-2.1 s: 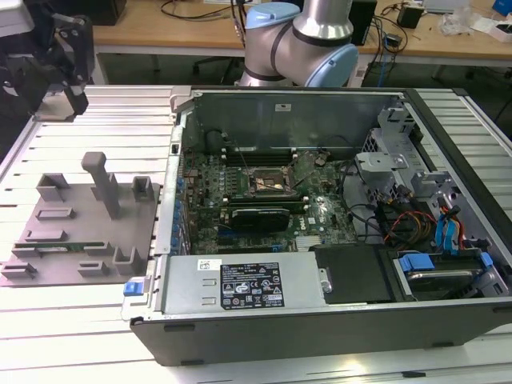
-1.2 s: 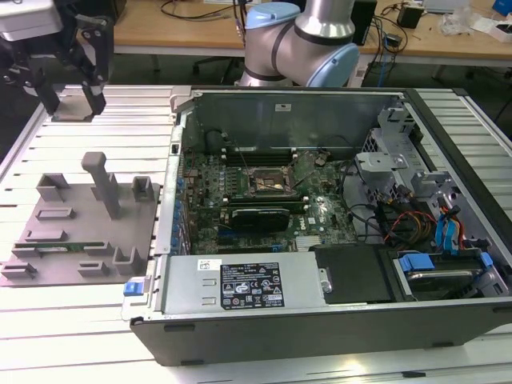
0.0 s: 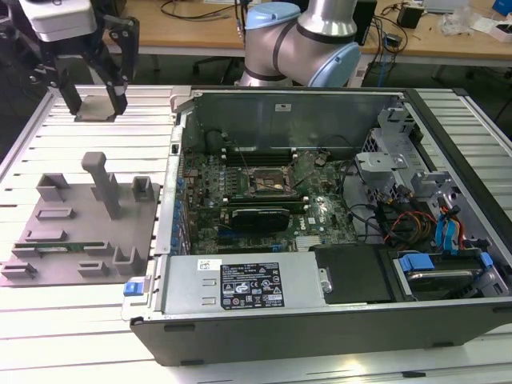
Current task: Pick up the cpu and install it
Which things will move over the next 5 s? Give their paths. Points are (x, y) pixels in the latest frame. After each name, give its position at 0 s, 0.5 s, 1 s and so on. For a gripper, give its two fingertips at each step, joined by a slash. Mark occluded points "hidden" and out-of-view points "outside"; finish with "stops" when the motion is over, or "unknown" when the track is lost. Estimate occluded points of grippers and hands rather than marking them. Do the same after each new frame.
silver square CPU chip: (96, 109) (110, 109) (122, 108) (133, 108) (149, 108) (162, 108) (174, 108) (187, 108) (202, 108) (215, 112) (227, 117)
gripper: (122, 113)/(84, 113) (135, 113)/(97, 113) (145, 113)/(108, 113) (158, 113)/(120, 113) (170, 113)/(133, 113) (184, 113)/(147, 113) (195, 113)/(158, 113) (207, 113)/(170, 113) (220, 113)/(183, 113) (238, 113)/(202, 113) (250, 113)/(214, 113)

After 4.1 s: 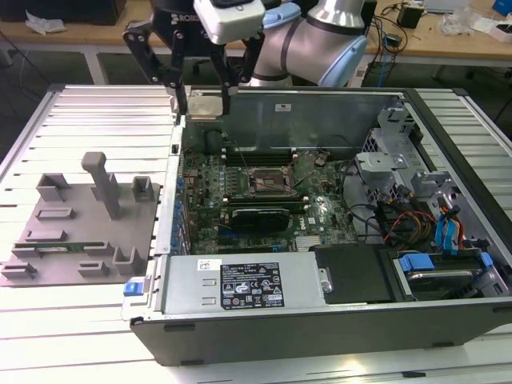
silver square CPU chip: (205, 108) (217, 113) (230, 118) (242, 124) (254, 129) (266, 135) (277, 143) (277, 146) (275, 146) stops
gripper: (225, 113)/(189, 113) (241, 113)/(205, 113) (250, 113)/(214, 114) (257, 125)/(223, 125) (270, 133)/(237, 133) (282, 140)/(249, 140) (294, 147)/(263, 148) (292, 150)/(261, 151) (289, 150)/(260, 150) (287, 147)/(258, 147) (285, 147)/(258, 147)

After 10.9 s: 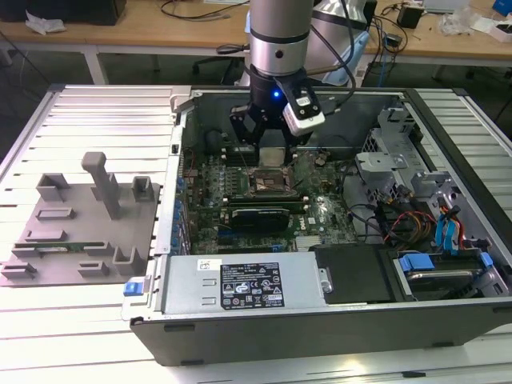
gripper: (284, 161)/(259, 160) (283, 163)/(259, 160) (283, 164)/(259, 159) (283, 165)/(259, 159) (282, 167)/(259, 158) (281, 168)/(260, 158) (280, 170)/(260, 158) (278, 171)/(261, 158) (277, 172)/(262, 158) stops

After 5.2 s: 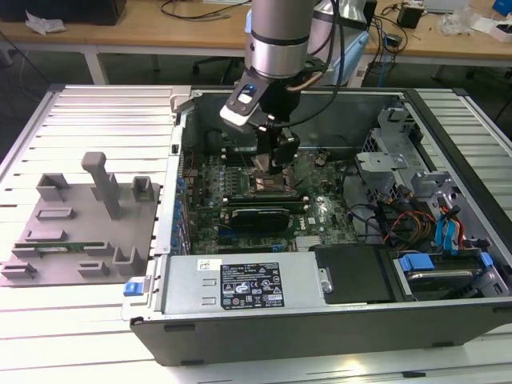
silver square CPU chip: (266, 162) (266, 162) (266, 163) (267, 164) (268, 165) (269, 167) (269, 169) (269, 170) (268, 172) (268, 175) (268, 177)
gripper: (273, 174)/(263, 157) (271, 174)/(264, 158) (269, 175)/(265, 158) (268, 176)/(265, 159) (271, 177)/(269, 160) (271, 179)/(268, 162) (271, 181)/(268, 164) (271, 182)/(267, 165) (270, 183)/(267, 166) (269, 186)/(266, 169) (269, 187)/(266, 171)

